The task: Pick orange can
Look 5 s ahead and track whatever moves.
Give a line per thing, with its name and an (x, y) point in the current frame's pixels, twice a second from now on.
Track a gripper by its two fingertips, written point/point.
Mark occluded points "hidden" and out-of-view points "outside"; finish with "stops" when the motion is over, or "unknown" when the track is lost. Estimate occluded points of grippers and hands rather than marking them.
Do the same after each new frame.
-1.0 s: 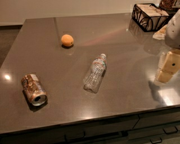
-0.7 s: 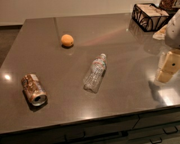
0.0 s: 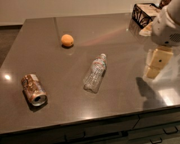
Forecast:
robot gripper: (140, 34)/(147, 80) (116, 31)/(130, 76) (86, 36)/(111, 76) (58, 44)/(94, 79) (38, 52)/(83, 81) (29, 61)/(77, 81) (21, 71)/(72, 82) (15, 79)/(68, 82) (14, 86)/(68, 84) (14, 95)/(68, 86) (17, 97)/(61, 89)

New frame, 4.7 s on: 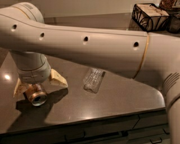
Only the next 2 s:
orange soda can: (34, 90) (34, 89) (33, 89) (24, 82) (15, 69)
robot gripper: (14, 97)/(67, 87) (19, 97)/(58, 90) (23, 97)/(48, 92) (14, 90)/(40, 88) (5, 76)/(30, 78)

